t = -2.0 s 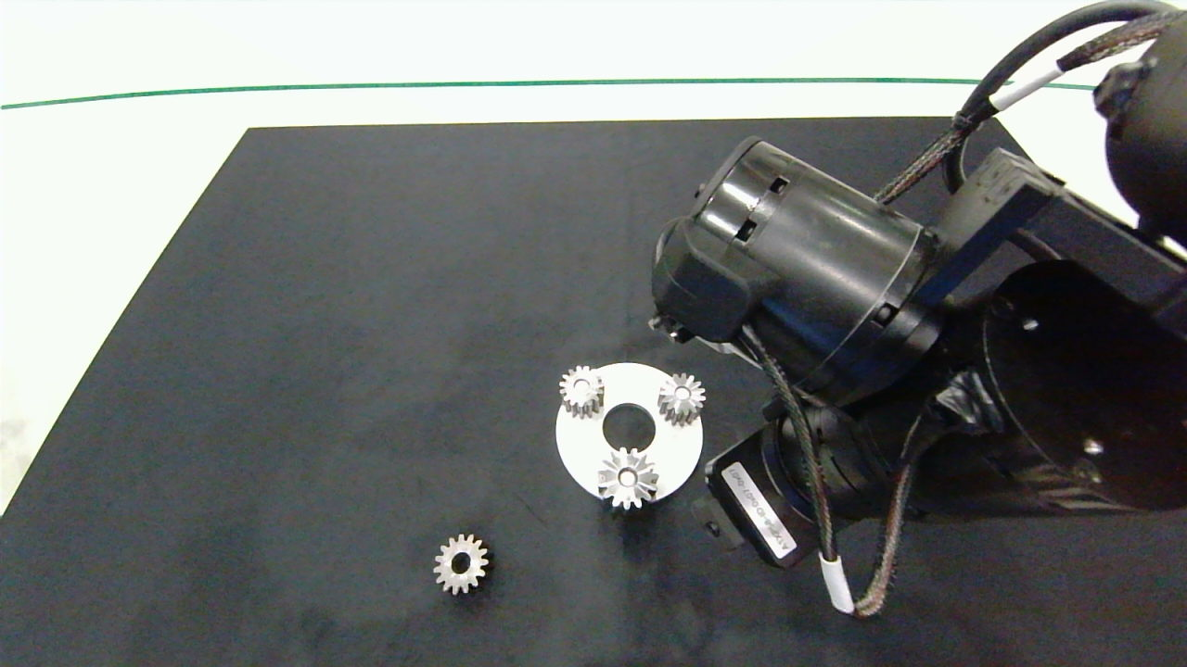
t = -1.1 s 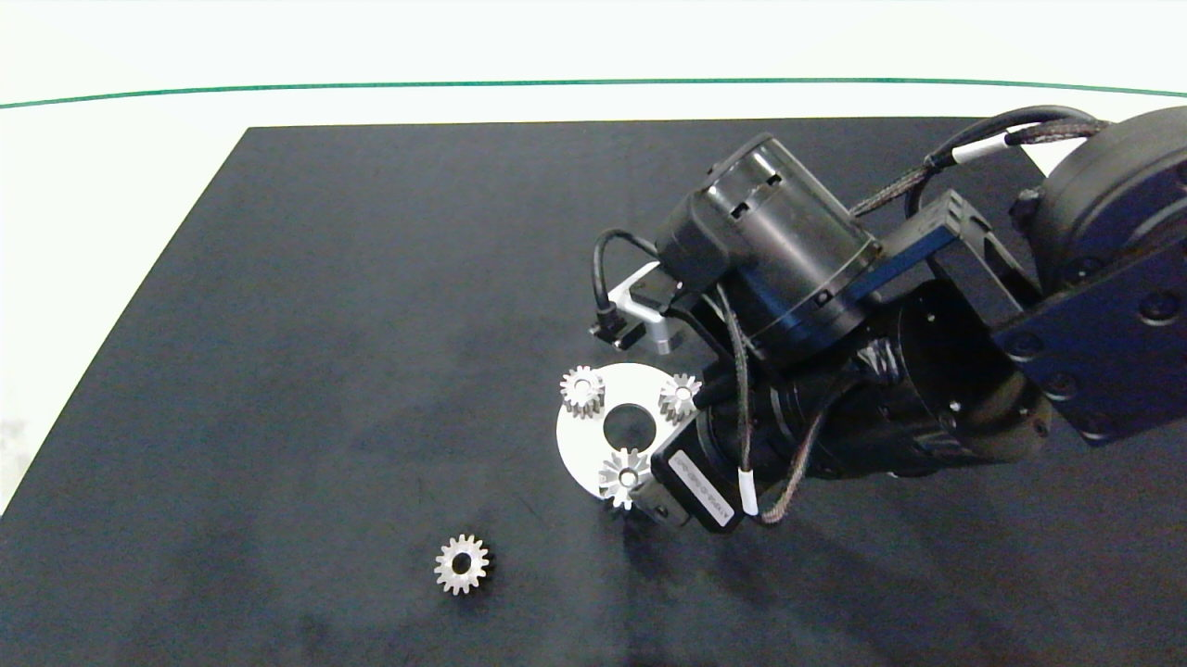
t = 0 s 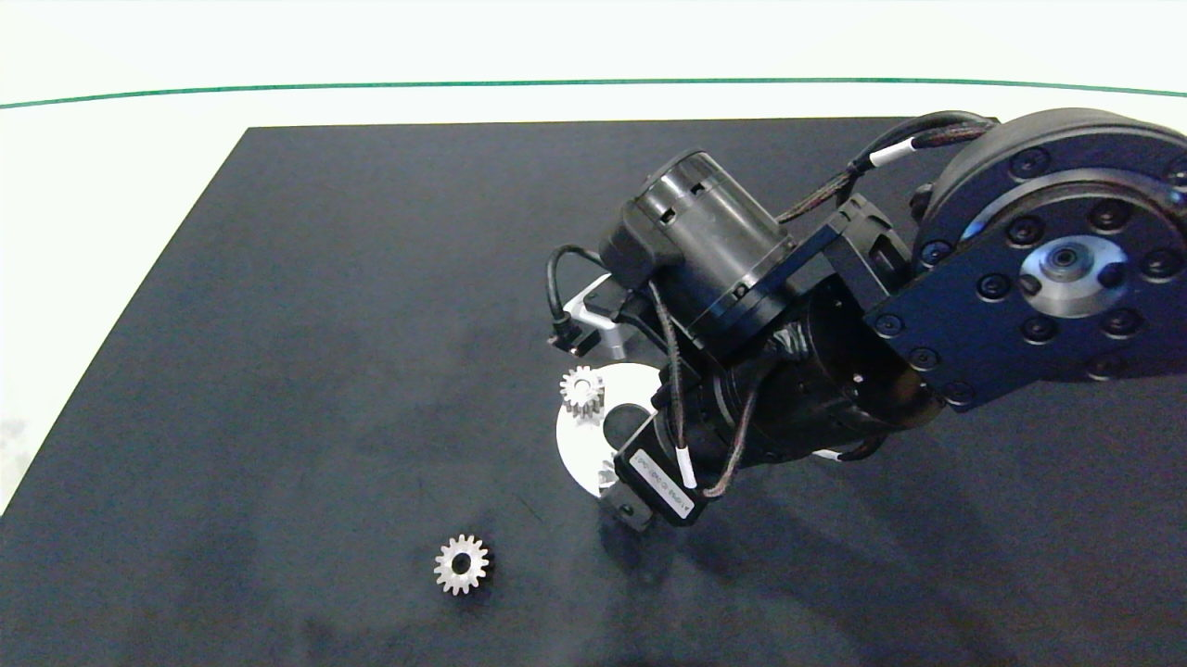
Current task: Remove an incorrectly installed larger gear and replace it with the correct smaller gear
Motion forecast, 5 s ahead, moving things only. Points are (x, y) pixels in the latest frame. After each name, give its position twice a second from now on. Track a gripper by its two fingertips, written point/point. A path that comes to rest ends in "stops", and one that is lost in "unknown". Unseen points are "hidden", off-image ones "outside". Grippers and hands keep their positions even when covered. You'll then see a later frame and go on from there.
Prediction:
robot's right gripper: (610, 491)/(689, 398) (599, 509)/(676, 417) (598, 521)/(671, 429) (596, 517)/(668, 428) (594, 518)/(665, 429) (590, 517)/(653, 437) (593, 510)/(644, 445) (599, 503)/(639, 452) (607, 498)/(635, 462) (613, 493)/(632, 469) (621, 478)/(630, 468)

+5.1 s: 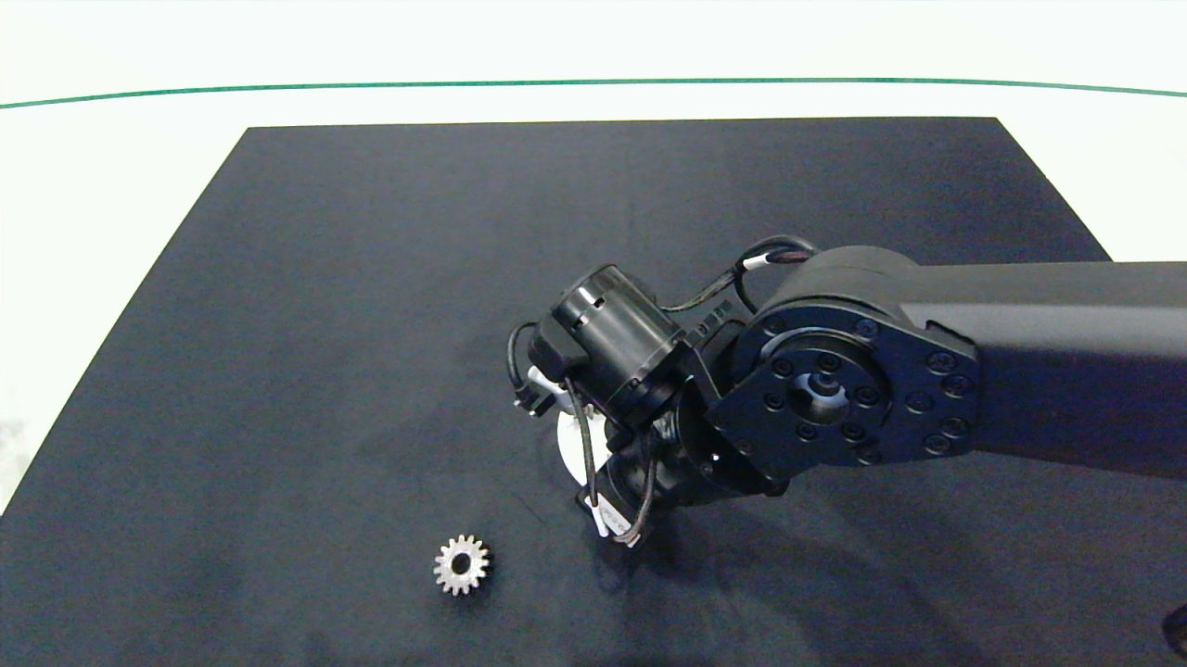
larger silver gear: hidden hidden (727, 515) (787, 564) (805, 572) stops
robot's left gripper: outside outside outside outside outside outside outside outside outside outside (10, 493)/(177, 494)
robot's right gripper: (623, 473)/(630, 465) (642, 455)/(642, 455) (722, 507)/(722, 507) (780, 564)/(780, 564) (791, 563)/(791, 563) (797, 562)/(797, 562) (796, 556)/(796, 556) (755, 598)/(838, 523) (756, 589)/(841, 514) (874, 507)/(982, 443) (969, 437)/(1096, 391)

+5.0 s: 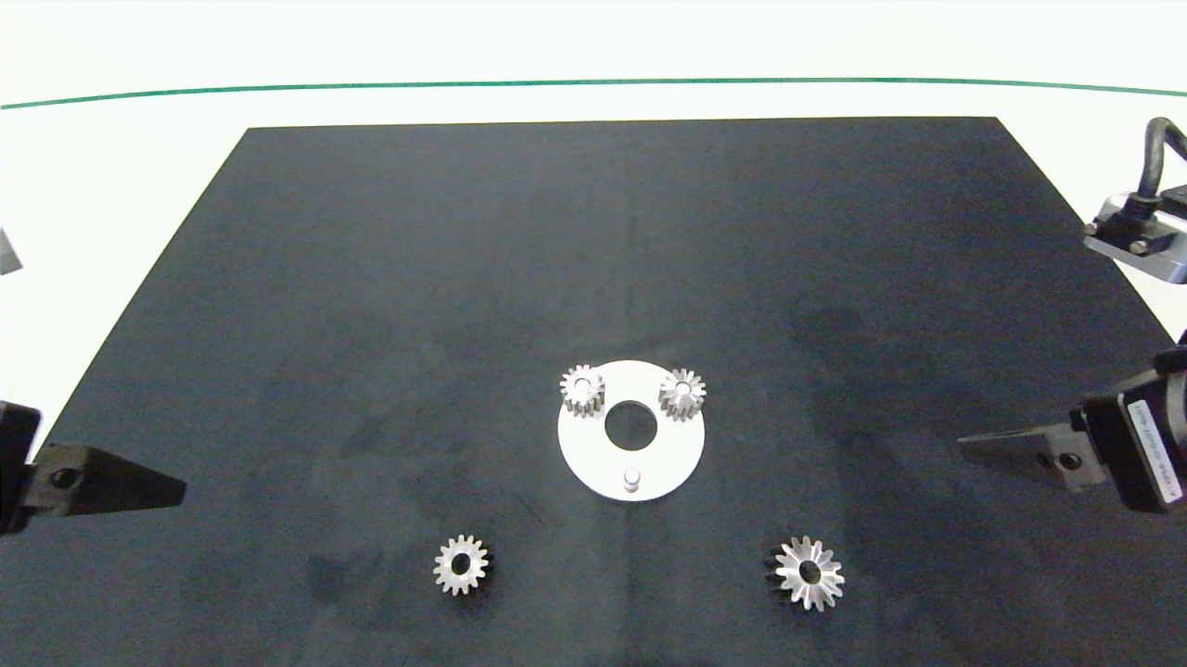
robot's left gripper: (10, 493)/(177, 494) (150, 532)/(289, 555) (231, 542)/(358, 585) (266, 556)/(404, 594) (332, 567)/(466, 610) (348, 567)/(481, 598) (379, 563)/(509, 585) (398, 560)/(523, 573) (391, 551)/(514, 559) (396, 562)/(517, 572) (404, 565)/(510, 574)
robot's right gripper: (969, 437)/(1096, 391) (986, 440)/(1117, 395) (996, 444)/(1128, 401) (1004, 441)/(1137, 398) (1006, 440)/(1140, 397) (1002, 443)/(1135, 400) (998, 446)/(1131, 403) (996, 450)/(1128, 406) (992, 454)/(1123, 409) stops

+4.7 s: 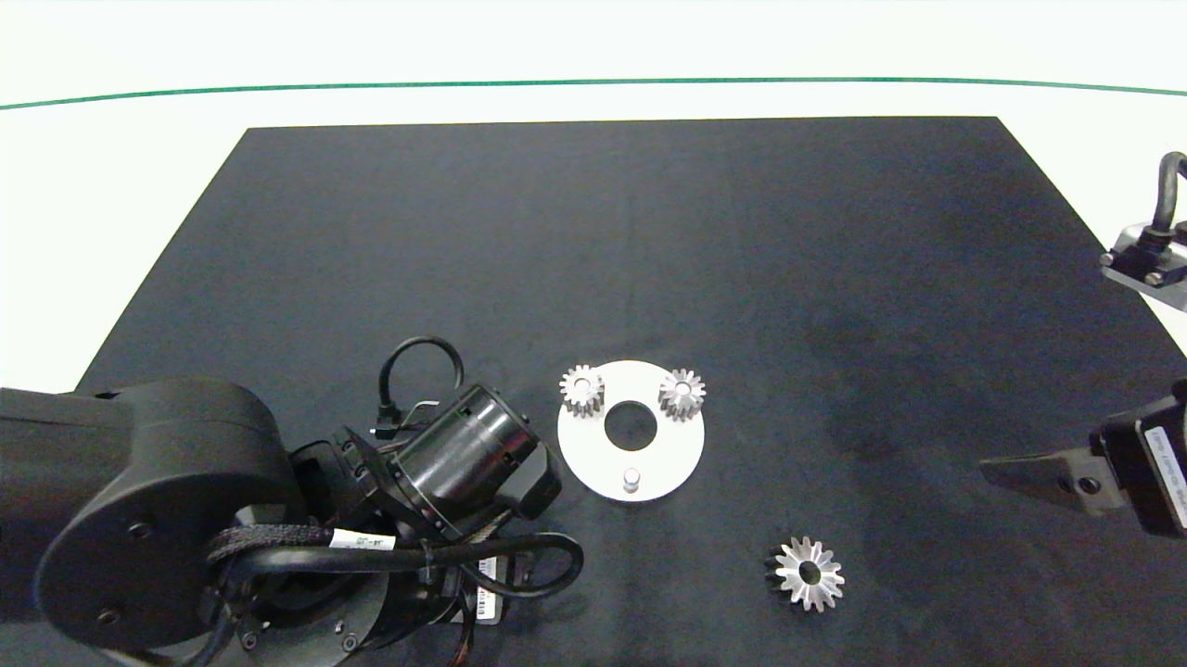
robot's left gripper: (399, 564)/(514, 574) (412, 563)/(509, 570) (423, 569)/(500, 576) (438, 569)/(497, 574) (447, 571)/(487, 574) (453, 569)/(484, 571) (462, 566)/(478, 567) (462, 558)/(479, 559) (474, 531)/(493, 534) (521, 488)/(539, 492) (584, 477)/(602, 482)
robot's right gripper: (991, 459)/(1121, 413) (990, 460)/(1120, 414) (990, 460)/(1120, 414) (989, 462)/(1119, 416) (986, 458)/(1116, 413) (987, 461)/(1115, 413) (984, 452)/(1113, 407) (994, 458)/(1121, 407) (1040, 441)/(1175, 394) (1092, 398)/outside (1133, 375)/outside

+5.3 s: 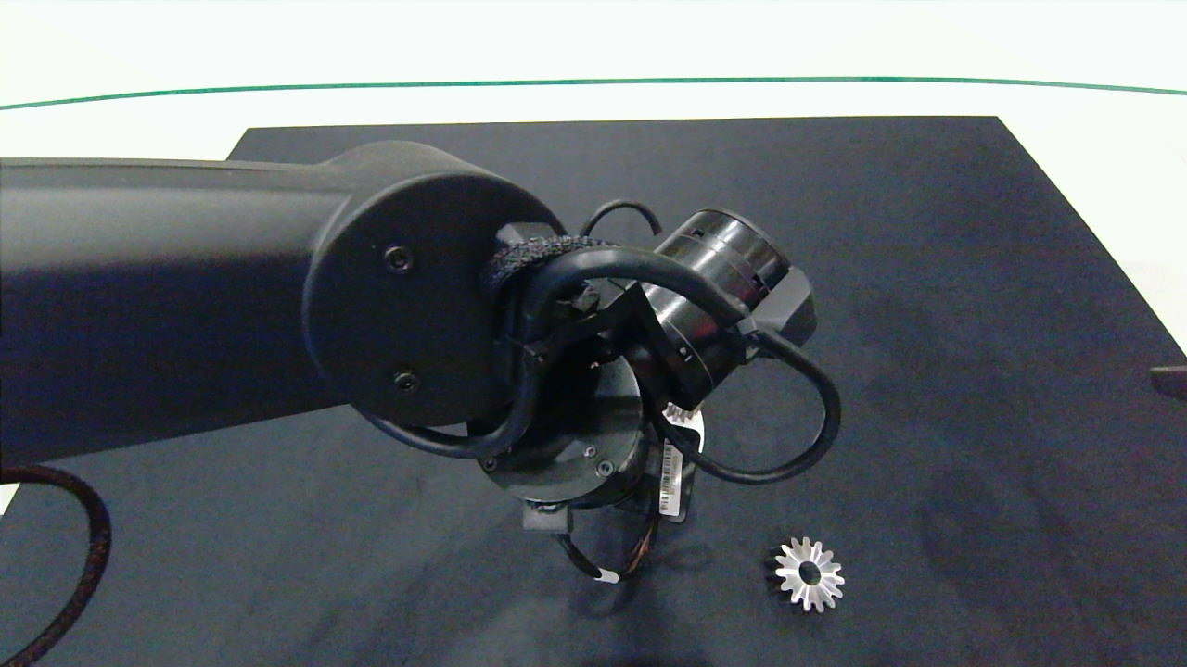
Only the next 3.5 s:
robot's left gripper: (604, 468)/(621, 473) (622, 468)/(638, 473) (619, 462)/(635, 467) (622, 467)/(637, 472) (626, 474)/(641, 479) (581, 455)/(692, 492) (533, 464)/(652, 500) (258, 425)/(427, 430)

